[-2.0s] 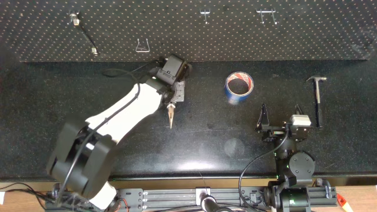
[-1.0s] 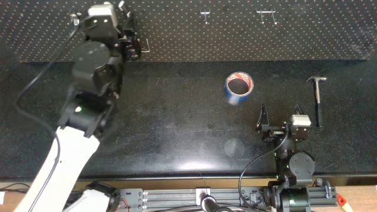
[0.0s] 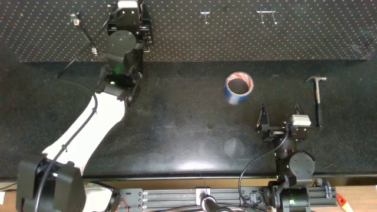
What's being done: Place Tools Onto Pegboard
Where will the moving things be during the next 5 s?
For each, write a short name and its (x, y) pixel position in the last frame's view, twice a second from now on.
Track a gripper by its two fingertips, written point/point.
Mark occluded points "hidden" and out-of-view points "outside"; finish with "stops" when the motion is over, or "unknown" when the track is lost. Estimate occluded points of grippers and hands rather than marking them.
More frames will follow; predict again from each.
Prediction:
robot's left gripper: (129, 2)/(148, 2) (133, 6)/(151, 6) (136, 12)/(154, 12) (140, 17)/(157, 18) (127, 23)/(160, 25) (50, 78)/(94, 79) (68, 97)/(107, 99) (77, 102)/(110, 99) (85, 105)/(118, 103) (93, 107)/(124, 108) (93, 107)/(124, 108)

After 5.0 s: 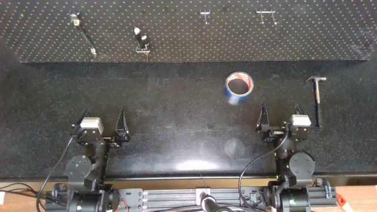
blue tape roll: (239, 87) (239, 87) (239, 87) (239, 87) hidden hidden hidden hidden hidden (217, 42) (208, 27)
robot's right gripper: (267, 107)/(297, 109) (270, 98)/(302, 99) (255, 65)/(287, 65) (220, 94)/(248, 93) (217, 89)/(244, 90) (219, 94)/(242, 95) (228, 95)/(234, 95) (230, 93)/(231, 93) (236, 76)/(237, 76) (204, 45)/(205, 45) (194, 35)/(195, 35)

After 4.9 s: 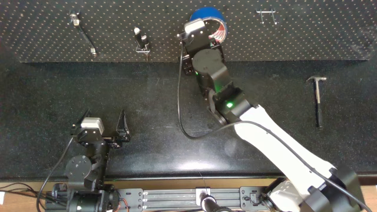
robot's right gripper: (195, 34)/(196, 34) (193, 37)/(195, 36) (182, 41)/(203, 33) (206, 46)/(239, 34) (277, 62)/(312, 63) (339, 92)/(372, 109) (346, 97)/outside (331, 111)/(364, 114) (319, 116)/(346, 114) (312, 116)/(338, 114) (311, 118)/(337, 117)

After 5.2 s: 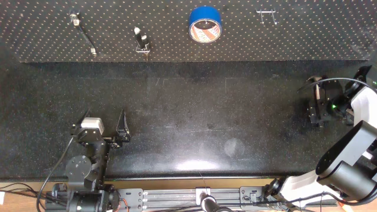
robot's right gripper: (311, 118)/(337, 117) (313, 118)/(339, 117) (309, 115)/(333, 113) (308, 114)/(333, 114) (313, 114)/(329, 114) (316, 114)/(325, 114) (317, 116)/(323, 115) stops

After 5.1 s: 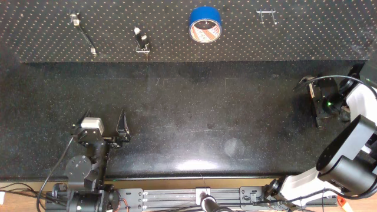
black-handled claw hammer: (315, 101) (315, 92) (297, 76) (288, 56) (278, 44) (267, 39) (265, 31) stops
robot's right gripper: (320, 116)/(321, 116) (320, 110)/(321, 110) (303, 94)/(304, 94) (289, 72)/(290, 72) (280, 59)/(281, 58) (272, 57)/(273, 56) (256, 63)/(284, 56) (258, 65)/(289, 59) (266, 74)/(304, 63) (263, 107)/(293, 106) (263, 108)/(291, 108)

